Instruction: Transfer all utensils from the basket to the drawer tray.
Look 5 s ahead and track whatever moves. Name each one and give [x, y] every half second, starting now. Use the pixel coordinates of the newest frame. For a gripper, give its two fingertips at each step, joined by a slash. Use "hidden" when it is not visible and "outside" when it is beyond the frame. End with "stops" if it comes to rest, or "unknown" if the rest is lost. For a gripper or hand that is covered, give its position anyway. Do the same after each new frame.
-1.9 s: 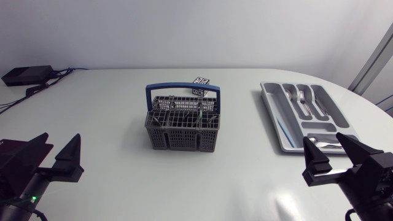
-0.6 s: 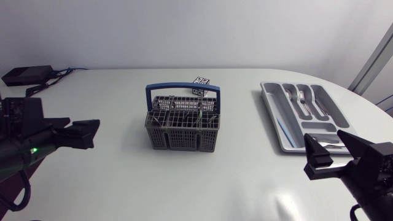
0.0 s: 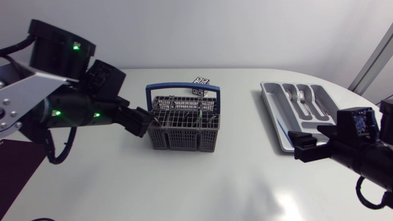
metal spoon: [187, 125] hidden hidden hidden hidden [185, 115] [187, 98] [211, 122] [214, 124] [217, 126] [218, 129]
robot's left gripper: [128, 105]/[154, 120] [168, 105]/[190, 121] [174, 106]/[188, 117] [177, 114]/[183, 119] [181, 115]/[182, 116] [177, 92]/[177, 93] [175, 80]/[176, 80] [198, 107]/[198, 107] [204, 111]/[205, 111] [205, 113]/[205, 113] [199, 105]/[207, 107]
robot's right gripper: [282, 132]/[312, 126] [260, 140]/[284, 131] [259, 140]/[282, 131] [259, 140]/[282, 130] [258, 141]/[282, 130] [257, 141]/[281, 128] [252, 140]/[275, 121] [222, 142]/[241, 118] [206, 136]/[221, 118] [208, 128]/[213, 122] [207, 128]/[207, 128]

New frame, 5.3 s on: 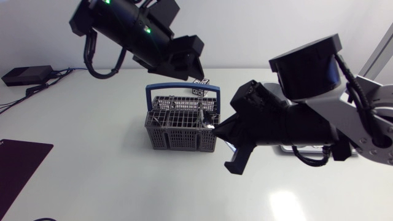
metal spoon: [219, 131] [277, 136] [308, 140] [319, 143] [329, 145] [329, 144] [329, 144] [329, 144] [329, 144] hidden hidden
robot's left gripper: [181, 78]/[198, 78] [143, 77]/[160, 77] [140, 94]/[156, 95] [142, 103]/[159, 106] [154, 103]/[170, 109] [148, 116]/[163, 120] [140, 123]/[165, 126] [140, 124]/[170, 125] [138, 137]/[167, 128] [143, 133]/[167, 121] [149, 121]/[160, 115]
robot's right gripper: [210, 133]/[210, 133] [265, 130]/[265, 130] [312, 138]/[312, 138] [322, 138]/[323, 137] [327, 139]/[330, 124] [309, 134]/[316, 116] [303, 134]/[309, 117] [301, 137]/[308, 119] [295, 142]/[302, 123] [281, 157]/[288, 136] [276, 162]/[283, 141]

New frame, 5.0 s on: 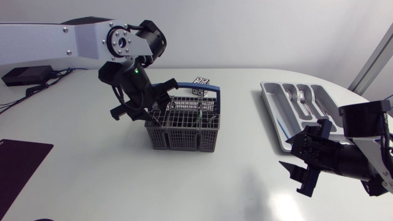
metal spoon: [160, 128] [160, 128] [161, 128] [161, 128] [160, 125] [158, 122] [154, 117] [147, 101] [169, 130] [191, 160] [214, 190]
robot's left gripper: [149, 121]/[160, 115] [151, 119]/[152, 118] [151, 124]/[161, 118] [151, 124]/[160, 119] [154, 122]/[157, 121] [154, 117]/[154, 117] [153, 111]/[153, 110] [144, 96]/[144, 95] [159, 104]/[159, 104] [197, 149]/[197, 149] [210, 191]/[210, 191]
robot's right gripper: [276, 162]/[283, 141] [275, 165]/[282, 144] [276, 167]/[282, 146] [276, 168]/[282, 147] [276, 168]/[283, 146] [275, 169]/[282, 148] [276, 170]/[283, 148] [275, 172]/[282, 149] [267, 155]/[277, 130] [235, 182]/[240, 145] [223, 207]/[218, 169]

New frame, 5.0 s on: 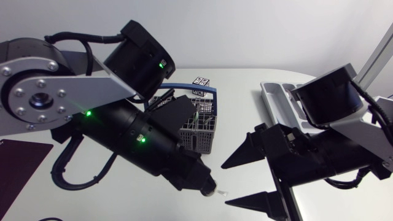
metal spoon: [214, 190] [216, 207] [218, 214] hidden [246, 188] [279, 170] [312, 152] [337, 139] [331, 144] stops
robot's left gripper: [210, 191]/[210, 191] [212, 210]/[213, 210] [212, 217]/[212, 217] [213, 215]/[213, 215] [208, 154]/[208, 154] [183, 139]/[213, 132] [182, 137]/[211, 132] [183, 132]/[212, 129] [181, 129]/[209, 127] [188, 116]/[215, 121] [190, 116]/[213, 130]
robot's right gripper: [223, 207]/[218, 169] outside/[216, 201] outside/[215, 219] outside [247, 184]/[247, 184] [303, 136]/[303, 136] [328, 135]/[328, 135] [335, 139]/[337, 135] [333, 145]/[347, 125] [316, 148]/[333, 125] [304, 152]/[320, 128]

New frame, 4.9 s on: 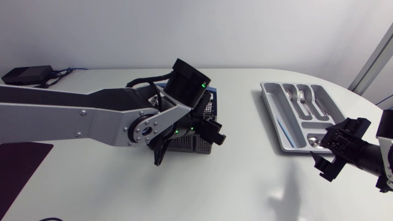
robot's left gripper: [190, 116]/[213, 129] [191, 113]/[208, 128] [194, 113]/[210, 130] [201, 117]/[208, 125] [204, 119]/[205, 120] [204, 119]/[204, 119] [203, 107]/[203, 107] [199, 97]/[199, 97] [193, 88]/[193, 88] [199, 102]/[199, 102] [206, 107]/[206, 107]
robot's right gripper: [307, 151]/[323, 128] [300, 156]/[316, 131] [299, 155]/[315, 130] [298, 158]/[314, 133] [298, 160]/[313, 134] [296, 161]/[312, 135] [294, 162]/[310, 136] [292, 163]/[308, 136] [285, 159]/[303, 133] [245, 149]/[261, 122] [223, 136]/[233, 122]

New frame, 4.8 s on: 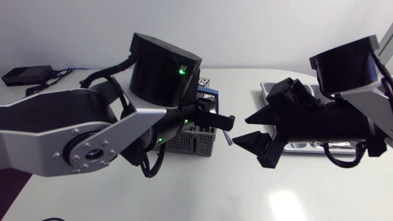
metal spoon: [222, 125] [228, 129] [231, 131] [238, 134] [266, 136] [312, 135] [330, 135] [332, 140] [335, 144] stops
robot's left gripper: [204, 104]/[204, 104] [208, 107]/[208, 107] [211, 110]/[211, 110] [206, 109]/[226, 111] [180, 91]/[213, 89] [178, 103]/[208, 100] [179, 112]/[207, 104] [180, 119]/[206, 111] [184, 109]/[202, 106] [185, 114]/[201, 113] [186, 118]/[200, 118]
robot's right gripper: [228, 142]/[241, 121] [217, 133]/[225, 123] [218, 126]/[219, 125] [219, 129]/[219, 129] [257, 135]/[257, 135] [307, 133]/[307, 133] [325, 136]/[325, 136] [329, 139]/[333, 126] [324, 139]/[332, 118] [313, 147]/[321, 124] [307, 153]/[314, 130]

